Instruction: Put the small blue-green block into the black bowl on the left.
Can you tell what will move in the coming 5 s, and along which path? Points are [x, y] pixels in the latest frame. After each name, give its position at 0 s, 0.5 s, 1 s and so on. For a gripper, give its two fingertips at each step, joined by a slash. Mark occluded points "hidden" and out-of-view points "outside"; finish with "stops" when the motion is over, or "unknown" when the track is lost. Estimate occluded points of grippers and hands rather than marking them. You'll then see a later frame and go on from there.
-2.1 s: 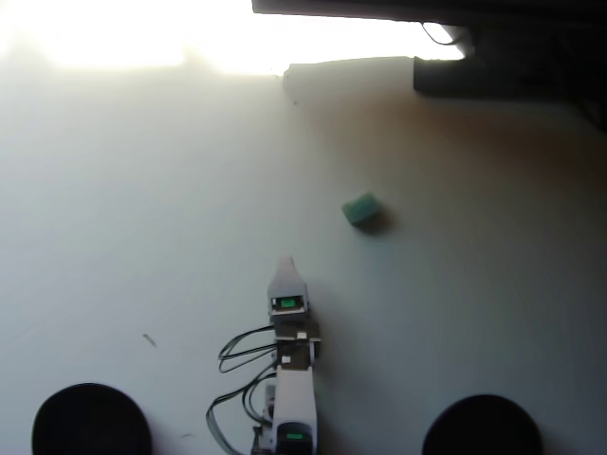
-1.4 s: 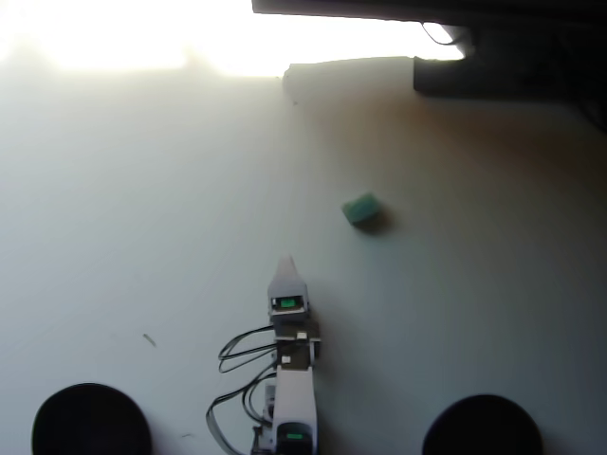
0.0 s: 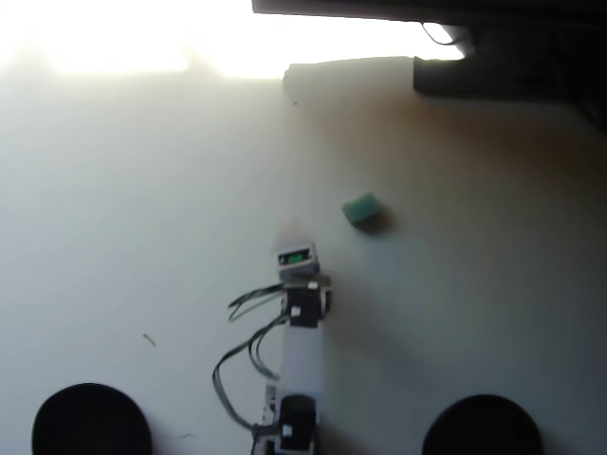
small blue-green block: [361, 209] [372, 204] [379, 201] [380, 202] [380, 202] [362, 212] [315, 237] [209, 315] [139, 383] [100, 432] [90, 429]
gripper: [292, 218]/[295, 256] [329, 184]/[334, 221] [348, 186]/[352, 224] [356, 185]/[362, 223] [364, 173]/[372, 207] [368, 197]/[370, 208] [299, 232]/[302, 242] [202, 317]/[210, 324] [148, 380]/[158, 384] [120, 434]/[131, 435] [94, 422]/[128, 426]

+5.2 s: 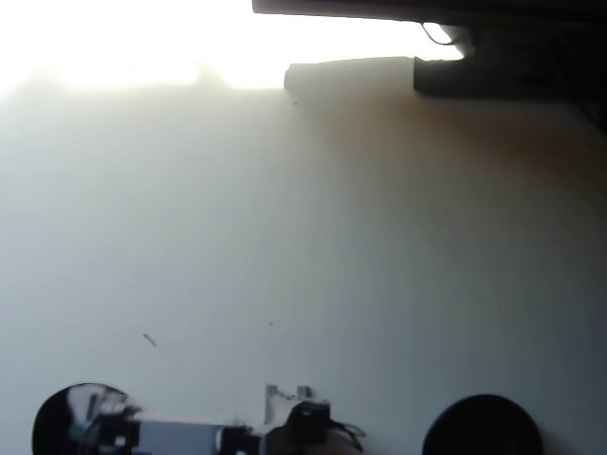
gripper: [104, 392]/[143, 403] [200, 288]/[222, 318] [287, 260]/[289, 294] [283, 260]/[284, 292] [273, 255]/[276, 286] stops

